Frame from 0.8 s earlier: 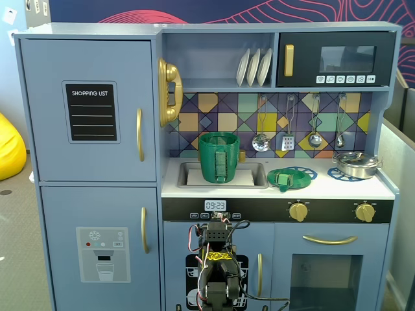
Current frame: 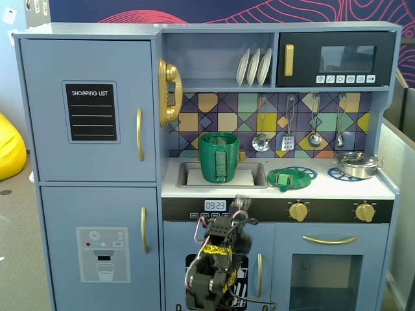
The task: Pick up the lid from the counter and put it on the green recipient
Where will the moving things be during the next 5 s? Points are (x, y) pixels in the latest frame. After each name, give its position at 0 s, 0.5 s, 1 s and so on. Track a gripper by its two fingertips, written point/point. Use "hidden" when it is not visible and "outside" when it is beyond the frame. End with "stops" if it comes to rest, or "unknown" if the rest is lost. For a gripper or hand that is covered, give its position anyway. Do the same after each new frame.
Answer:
green round lid: (289, 178) (289, 178) (289, 178) (289, 178) (285, 174) (265, 151) (245, 129) (222, 127) (218, 132) stops
black robot gripper: (240, 230)/(245, 232) (255, 204)/(267, 206) (270, 182)/(287, 184) (278, 178)/(292, 181) (279, 173)/(289, 176) (259, 152)/(269, 154) (239, 131)/(250, 132) (220, 129)/(230, 129) (217, 133)/(228, 133) (215, 136)/(228, 136) (213, 137)/(229, 137)

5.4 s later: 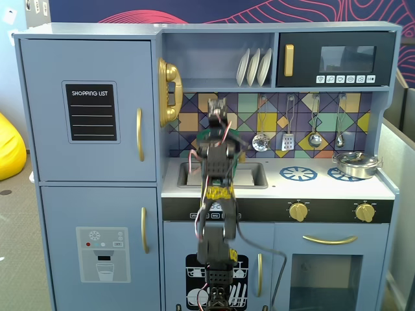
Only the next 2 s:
black robot gripper: (211, 139)/(229, 139) (215, 197)/(225, 197) (219, 234)/(223, 234) (219, 240)/(222, 240) (219, 240)/(222, 240)

